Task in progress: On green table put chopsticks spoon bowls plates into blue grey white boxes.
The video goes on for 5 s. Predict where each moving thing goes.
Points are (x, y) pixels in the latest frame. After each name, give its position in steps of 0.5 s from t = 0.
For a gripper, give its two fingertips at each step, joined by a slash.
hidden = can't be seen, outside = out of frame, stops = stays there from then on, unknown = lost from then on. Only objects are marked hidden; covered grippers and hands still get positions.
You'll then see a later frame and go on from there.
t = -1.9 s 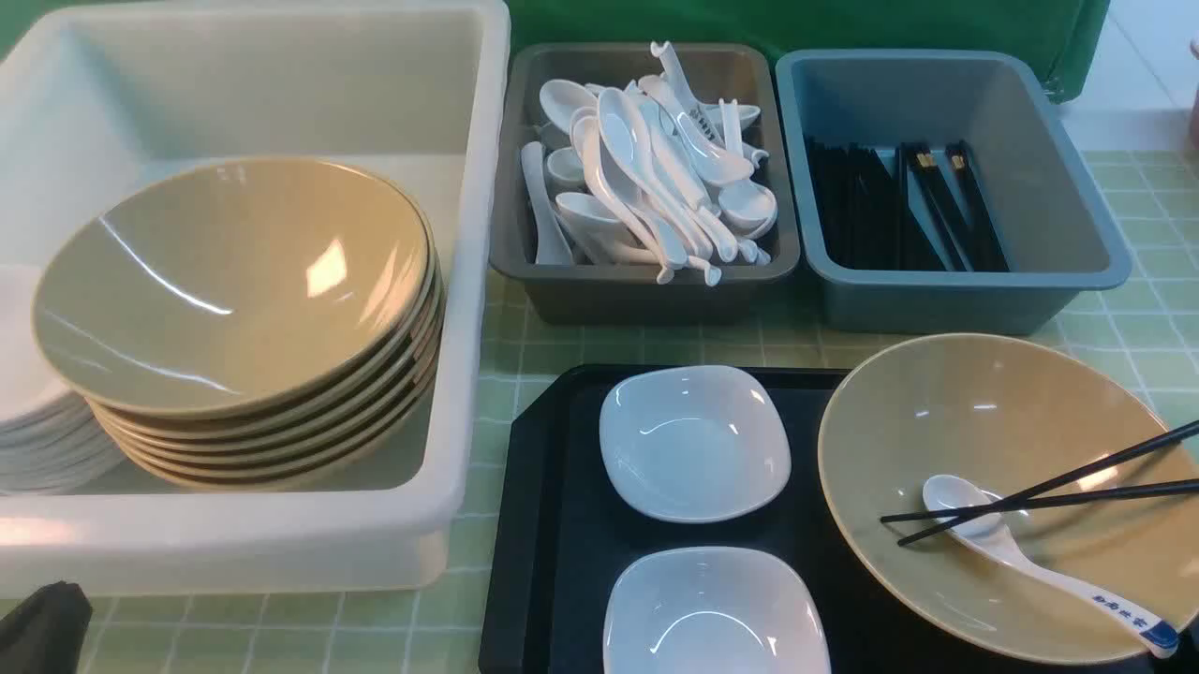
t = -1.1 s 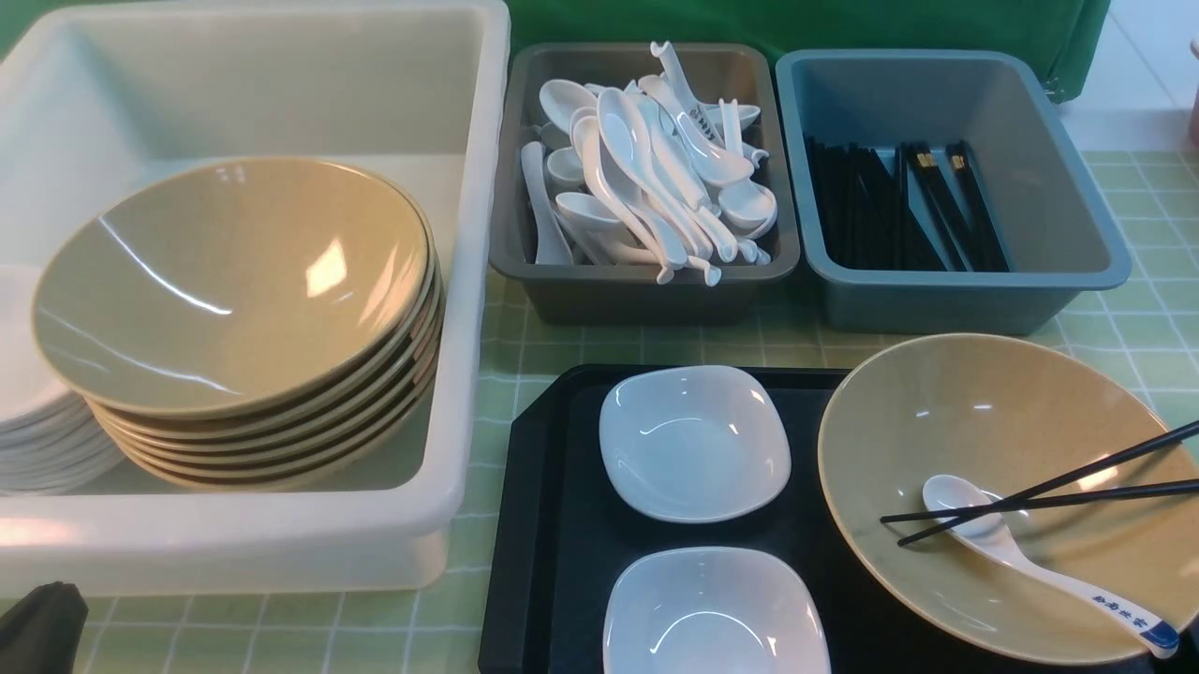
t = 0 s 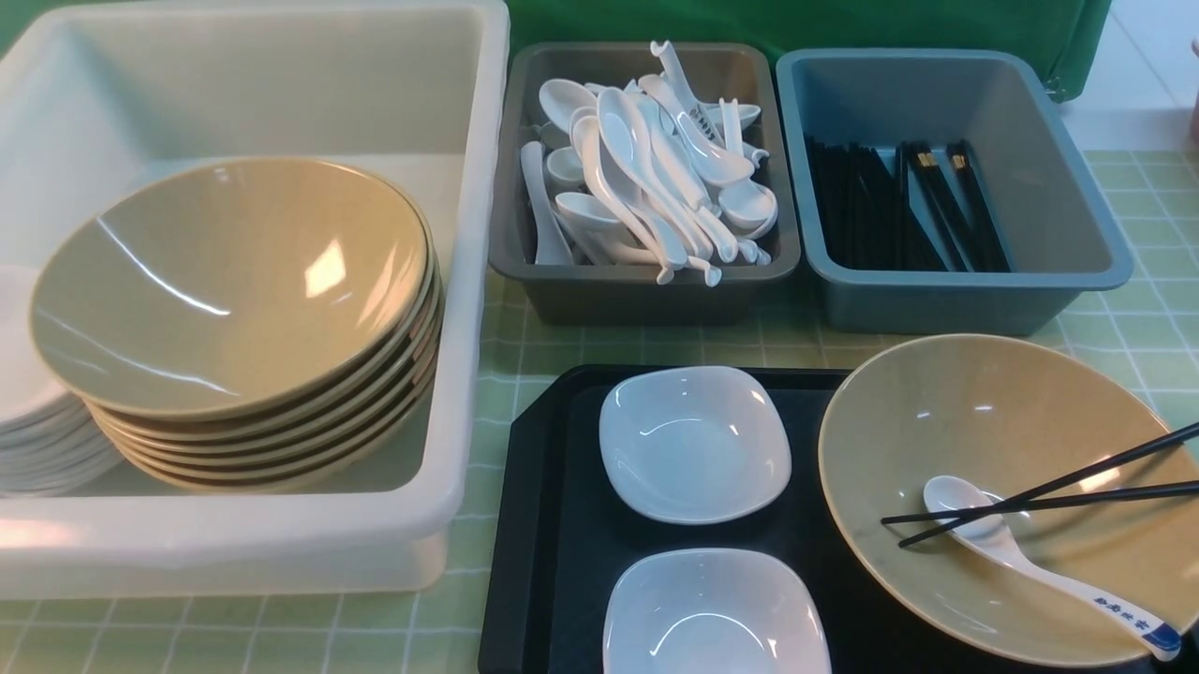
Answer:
black chopstick: (1053, 500) (1053, 500) (1053, 500) (1053, 500) (1052, 489) (1045, 437) (913, 285) (875, 147) (902, 140) (906, 177) (881, 212)
black chopstick: (1060, 481) (1060, 481) (1060, 481) (1060, 481) (1058, 473) (1046, 431) (916, 278) (883, 144) (909, 139) (914, 177) (892, 212)
robot's left gripper: outside outside (225, 318)/(225, 318) (475, 455)/(475, 455) (476, 482)/(476, 482) (476, 487)/(476, 487) (475, 448)/(475, 448) (476, 434)/(476, 434) (485, 422)/(485, 422) (485, 422)/(485, 422) (484, 509)/(484, 509)
robot's right gripper: outside outside outside (1098, 479)/(1105, 395) (1087, 517)/(1088, 440) (1107, 478)/(1107, 473) (918, 304)/(920, 300) (792, 107)/(797, 106) (943, 92)/(947, 95) (956, 115)/(992, 129) (1008, 213)/(1078, 198)

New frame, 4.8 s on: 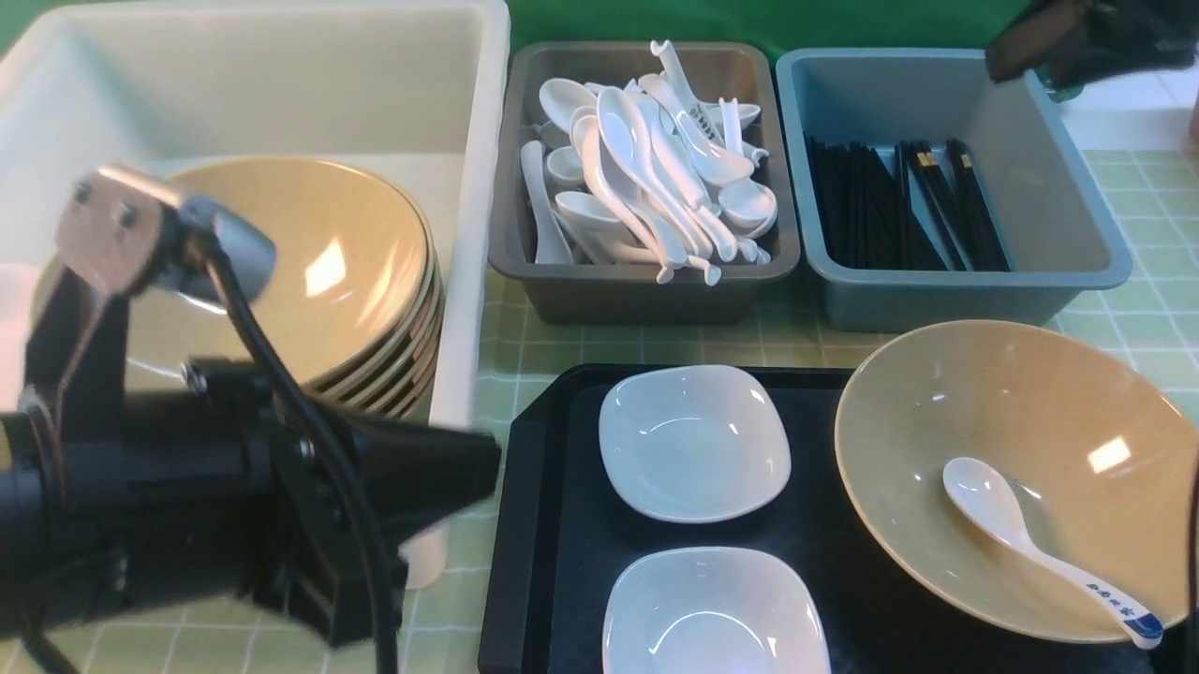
white spoon with blue pattern: (1040, 547) (1040, 547) (1012, 508) (870, 316) (729, 125) (704, 118) (709, 157) (710, 165) (710, 165) hidden (710, 165)
large tan bowl: (1030, 481) (1030, 481) (1030, 481) (1030, 481) (1030, 481) (1030, 481) (1030, 481) (1030, 481) (1030, 481) (1030, 471) (612, 271)
robot's left gripper: (487, 464)/(488, 464) (479, 522)/(479, 522) (396, 522)/(397, 522) (395, 521)/(395, 521) (399, 473)/(400, 473) (400, 457)/(401, 457) (516, 383)/(517, 383) (749, 422)/(792, 445) (841, 422)/(921, 447) (911, 409)/(913, 410) outside
robot's right gripper: (1011, 48)/(1071, 63) (1009, 450)/(1083, 410) (1023, 579)/(1092, 549) (1005, 411)/(1017, 406) (735, 87)/(747, 88) (691, 91)/(740, 91) outside (1085, 499)/(1123, 464) outside outside (1037, 331)/(1041, 320)

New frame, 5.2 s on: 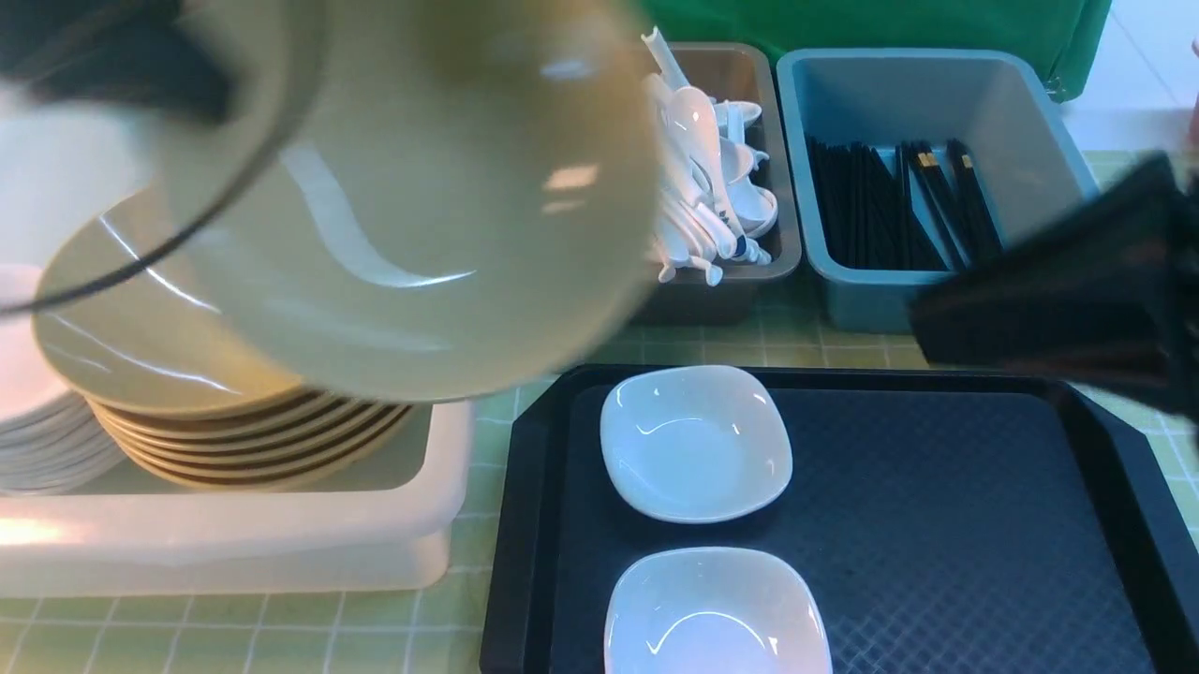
large tan bowl: (403, 172) (196, 221) (213, 250) (223, 268) stops
small white square dish: (695, 444) (695, 444) (695, 444) (694, 445) (683, 448) (855, 476) (943, 507) (943, 538) (944, 569) (944, 575) (941, 551)
robot's left gripper: (250, 99)/(253, 99) (62, 270)/(64, 268) (38, 314)/(110, 266) (79, 162)/(198, 159) (309, 476)/(366, 525) (324, 431)/(370, 466) (337, 335)/(386, 360) (331, 285)/(412, 314) (558, 326)/(630, 371) (859, 452)/(917, 512) (923, 523)/(937, 534)
robot's right gripper: (932, 254)/(938, 244) (814, 230)/(823, 220) (772, 371)/(820, 365) (776, 440)/(826, 441) (763, 440)/(778, 442) (954, 379)/(960, 380) (1041, 563)/(1050, 566) (1028, 528)/(1088, 532) (1168, 383)/outside (1186, 516)/outside outside

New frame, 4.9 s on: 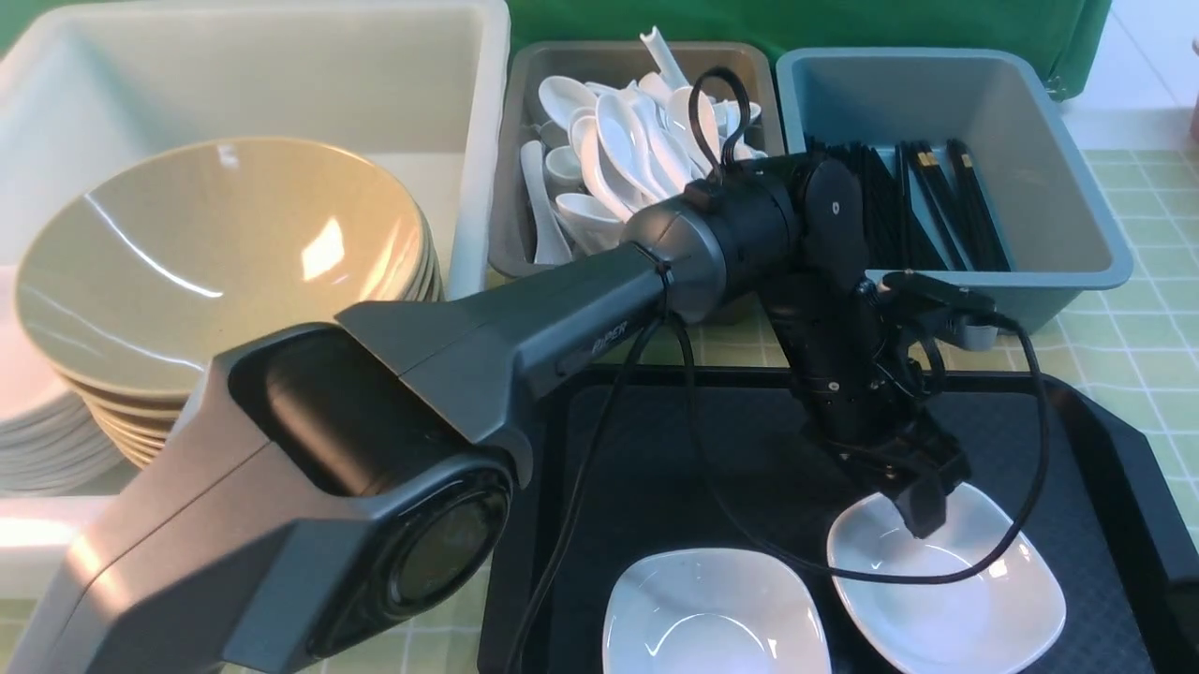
small white square dish: (944, 575) (929, 455) (446, 183) hidden (4, 341) (6, 339) (8, 338) (9, 337) (9, 337) (9, 337) hidden
robot's left gripper: (911, 511)/(949, 542) (910, 397)/(912, 398) (365, 135)/(367, 136) outside outside outside outside outside (465, 391)/(546, 429) (621, 512)/(685, 570) (679, 576)/(710, 638)
robot's right gripper: (1196, 547)/outside (1177, 500)/outside (958, 333)/(965, 299) (549, 409)/(551, 403) (552, 470)/(553, 463) (555, 479)/(557, 468) (501, 357)/(507, 348) (567, 319)/(573, 312) (853, 346)/(858, 338) (908, 448)/(913, 435) (911, 468)/(918, 450)

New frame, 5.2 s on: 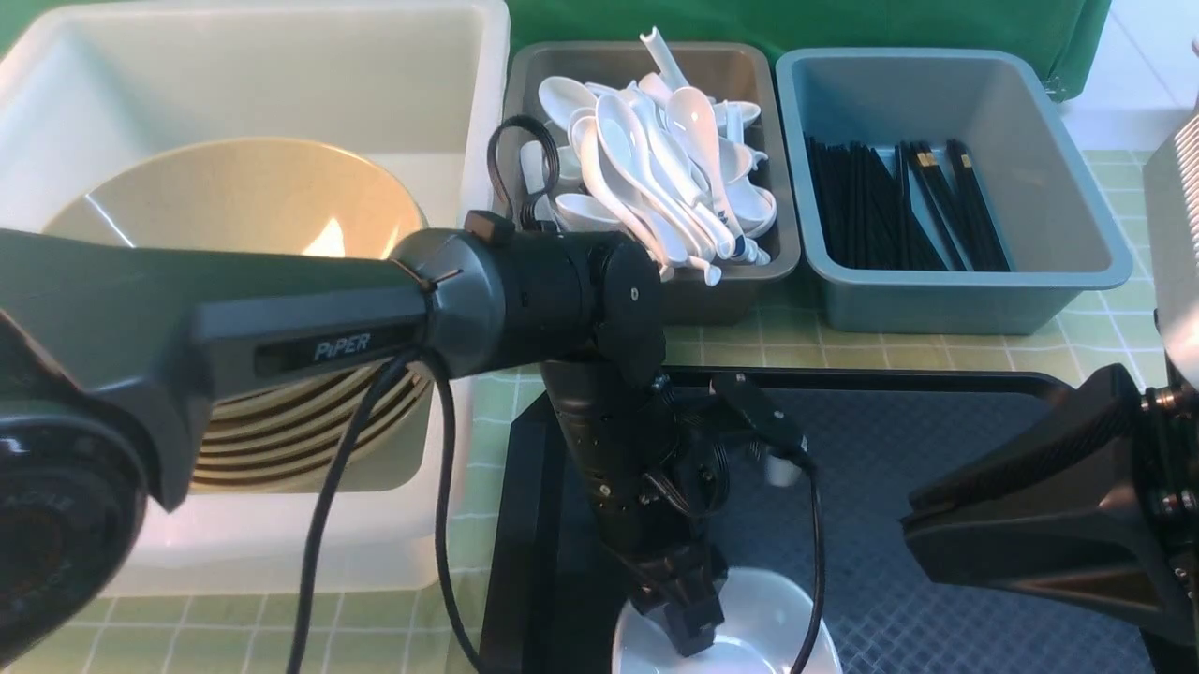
small white square dish: (727, 650) (757, 582) (399, 225) hidden hidden hidden (8, 326) stops
robot's left gripper: (692, 624)/(706, 657) (729, 541)/(730, 543) (320, 206)/(323, 206) outside outside outside outside (208, 378)/(247, 386) (184, 615)/(184, 615) outside (221, 629)/(221, 629)
robot's right gripper: (912, 470)/(918, 451) (906, 449)/(914, 427) (802, 361)/(805, 350) (454, 442)/(455, 436) (435, 493)/(436, 487) (432, 489)/(434, 479) (627, 262)/(632, 256) (1020, 255)/(1027, 251) outside outside outside

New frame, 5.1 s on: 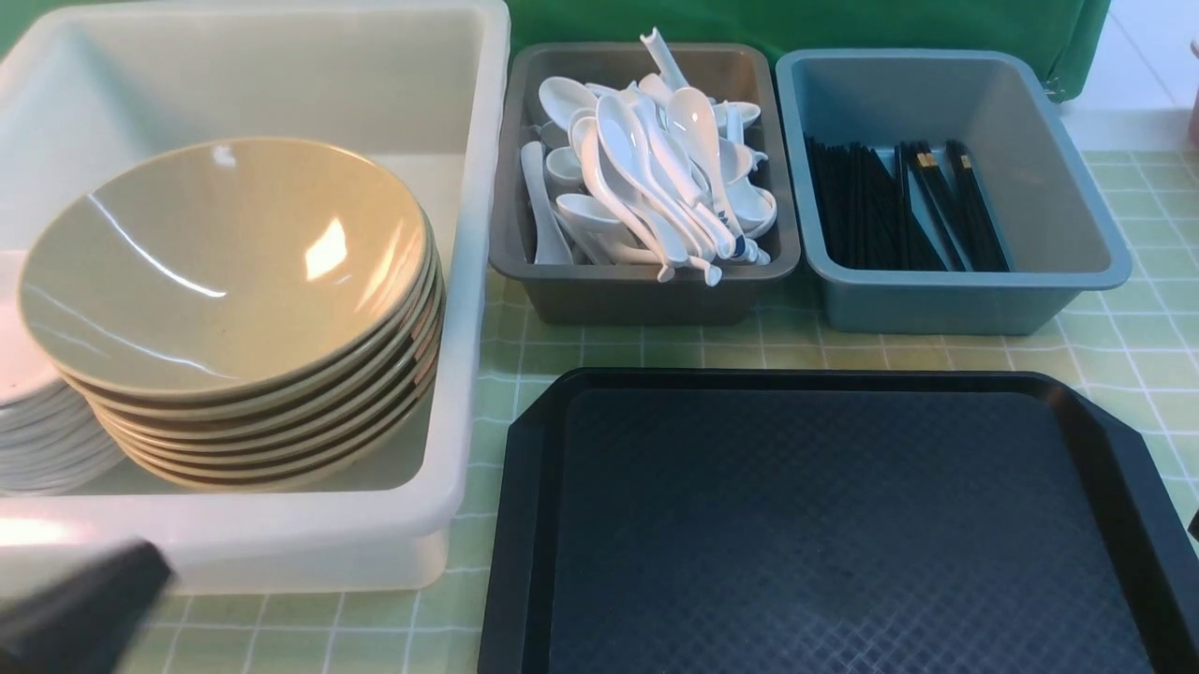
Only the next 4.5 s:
robot's left gripper: (175, 576)/(175, 576) (108, 612)/(108, 612) stops

